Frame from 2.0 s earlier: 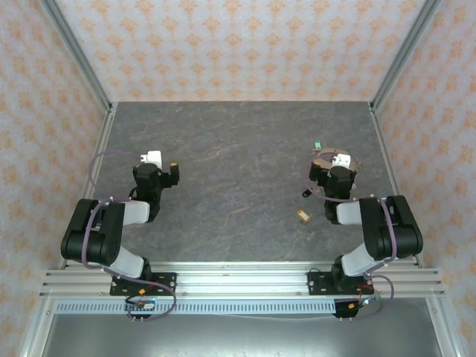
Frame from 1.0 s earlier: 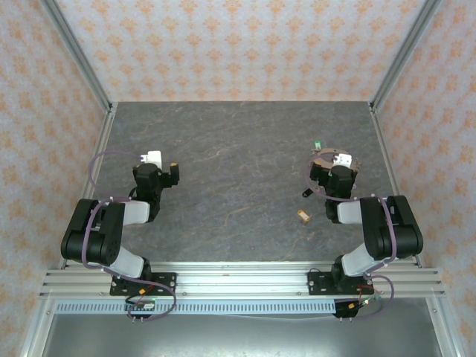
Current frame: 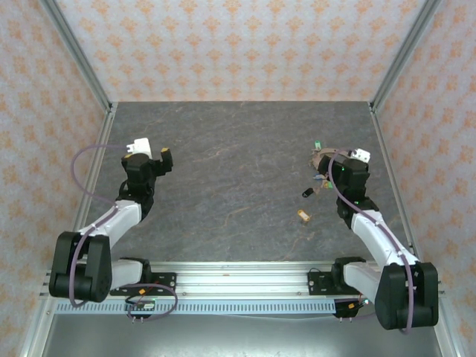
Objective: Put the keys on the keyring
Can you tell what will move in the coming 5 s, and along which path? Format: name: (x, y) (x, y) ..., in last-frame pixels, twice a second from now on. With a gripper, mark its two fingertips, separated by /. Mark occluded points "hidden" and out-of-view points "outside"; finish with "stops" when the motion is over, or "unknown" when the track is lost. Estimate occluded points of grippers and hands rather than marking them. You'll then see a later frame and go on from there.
large metal keyring disc with tagged keys: (333, 162) (333, 162) (333, 162) (333, 162) (321, 161) (285, 166) (247, 178) (236, 187) stops
robot's left gripper: (135, 155)/(163, 151) (126, 160)/(153, 150) (127, 174)/(150, 158) (134, 174)/(157, 160) (136, 176)/(159, 163) (137, 178)/(160, 165) (143, 182)/(163, 171) (191, 187)/(205, 184) (212, 187)/(220, 184) (220, 186)/(224, 184) (223, 183)/(225, 183)
robot's right gripper: (329, 158)/(354, 169) (322, 156)/(344, 168) (312, 148)/(329, 158) (309, 147)/(324, 155) (294, 152)/(309, 155) (254, 167)/(269, 165) (221, 193)/(234, 190) (253, 169)/(263, 171) (243, 166)/(252, 168) (242, 171)/(250, 171) (247, 179)/(255, 180)

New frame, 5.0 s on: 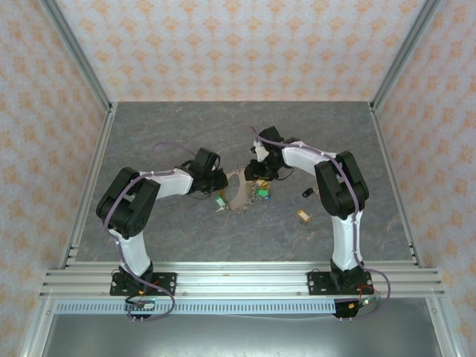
large metal keyring disc with tagged keys: (238, 190) (238, 190) (237, 190) (236, 190) (234, 192) (232, 191) (233, 184) (232, 178) (231, 175) (230, 173) (230, 171)
robot's left gripper: (223, 183)/(225, 183) (223, 183)/(225, 182) (223, 183)/(225, 182) (223, 183)/(225, 182) (221, 184)/(224, 183) (213, 182)/(225, 178) (201, 167)/(220, 163) (220, 175)/(223, 174) (217, 173)/(217, 173) (218, 170)/(218, 170) (219, 167)/(219, 167)
robot's right gripper: (247, 179)/(255, 180) (251, 173)/(259, 174) (249, 174)/(254, 175) (247, 173)/(252, 175) (244, 177)/(249, 178) (248, 181)/(249, 181) (250, 163)/(250, 163) (250, 161)/(250, 161) (263, 161)/(269, 160) (262, 179)/(270, 171) (237, 203)/(242, 197)

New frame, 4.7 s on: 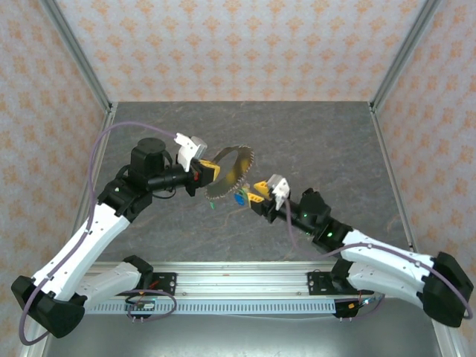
robot's right gripper: (249, 193)/(255, 186) (236, 198)/(241, 192) (234, 197)/(238, 191) (230, 195)/(232, 191) (233, 195)/(236, 189) (233, 195)/(236, 191) (234, 193)/(238, 188) (250, 188)/(254, 184) (236, 199)/(238, 195) (230, 201)/(232, 197) (222, 201)/(224, 197)

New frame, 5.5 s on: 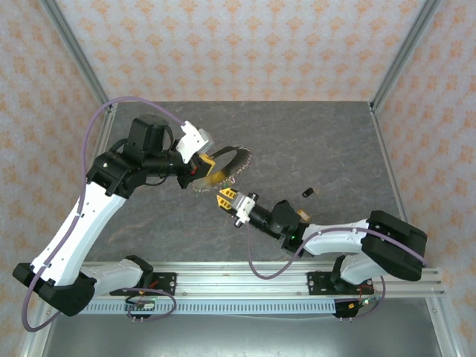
robot's right gripper: (218, 195)/(220, 191) (218, 193)/(221, 189) (216, 189)/(218, 187) (215, 190)/(217, 188) (214, 191)/(216, 189) (216, 189)/(218, 187) (210, 191)/(211, 189) (214, 193)/(217, 190) (216, 192)/(219, 188) (211, 189)/(214, 184) (212, 191)/(216, 186)

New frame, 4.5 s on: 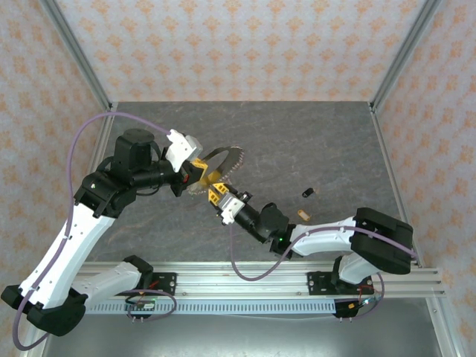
robot's left gripper: (206, 166)/(206, 166) (207, 165)/(207, 165) (207, 165)/(207, 165) (207, 165)/(207, 165) (207, 165)/(207, 165) (207, 165)/(207, 165) (207, 165)/(207, 165) (206, 165)/(206, 165) (206, 161)/(206, 161) (211, 165)/(215, 165) (212, 176)/(219, 174)
robot's right gripper: (211, 189)/(214, 184) (212, 191)/(216, 185) (218, 189)/(220, 187) (215, 190)/(218, 187) (215, 187)/(219, 183) (213, 188)/(217, 184) (213, 186)/(216, 183) (215, 183)/(216, 183) (220, 182)/(220, 182) (234, 178)/(234, 178) (239, 183)/(239, 183)

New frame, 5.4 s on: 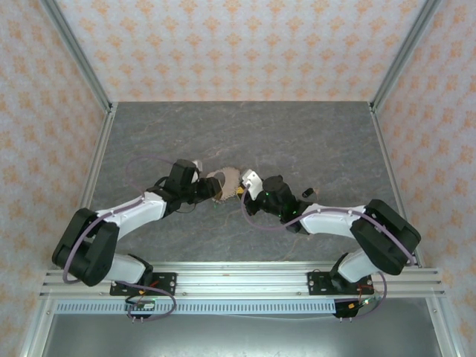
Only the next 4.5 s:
large metal keyring disc with tagged keys: (225, 184) (230, 186) (226, 189) (228, 191) (232, 191) (235, 190) (235, 192) (234, 198) (241, 202) (247, 204)
robot's left gripper: (211, 190)/(220, 187) (207, 192)/(219, 187) (193, 181)/(207, 174) (185, 176)/(198, 170) (200, 169)/(210, 167) (217, 181)/(223, 180) (220, 181)/(225, 180) (212, 167)/(221, 170) (221, 179)/(226, 185) (241, 188)/(243, 192)
robot's right gripper: (238, 190)/(238, 190) (242, 188)/(242, 188) (232, 195)/(232, 195) (233, 198)/(233, 198) (241, 190)/(241, 190) (238, 181)/(238, 181) (237, 181)/(237, 181) (240, 193)/(240, 193) (250, 194)/(250, 194) (252, 191)/(252, 191)

